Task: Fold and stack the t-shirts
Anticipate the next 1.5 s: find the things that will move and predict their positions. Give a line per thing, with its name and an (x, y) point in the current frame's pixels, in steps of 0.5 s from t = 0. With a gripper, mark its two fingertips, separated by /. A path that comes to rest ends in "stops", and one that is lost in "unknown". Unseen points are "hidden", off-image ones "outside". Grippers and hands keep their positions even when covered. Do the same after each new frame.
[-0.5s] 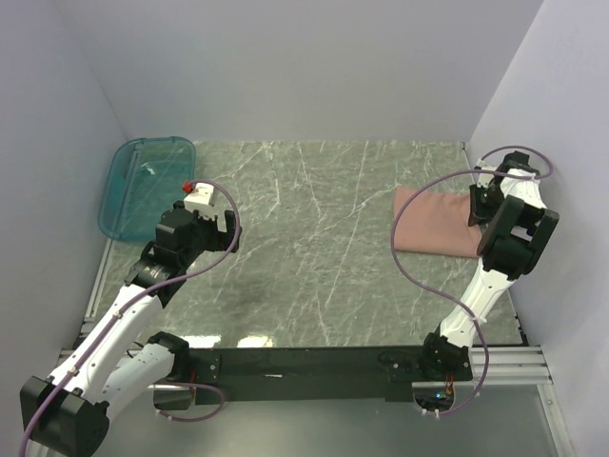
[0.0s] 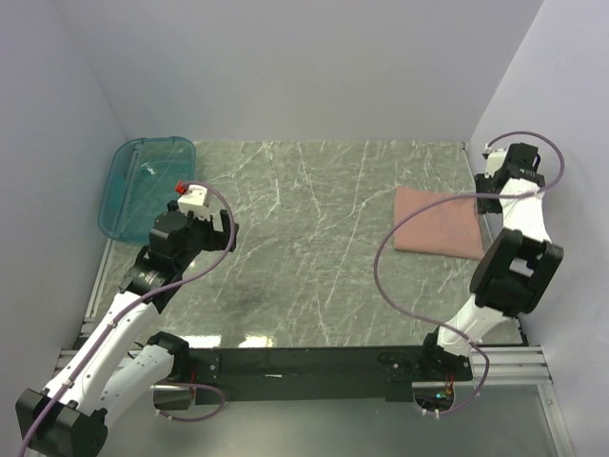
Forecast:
robot's left gripper: (204, 218)/(237, 225) (200, 220)/(233, 222) (190, 219)/(224, 221) (192, 219)/(226, 221)
robot's right gripper: (481, 213)/(495, 212) (447, 223)/(476, 219) (454, 215)/(488, 226) (466, 215)/(498, 231)

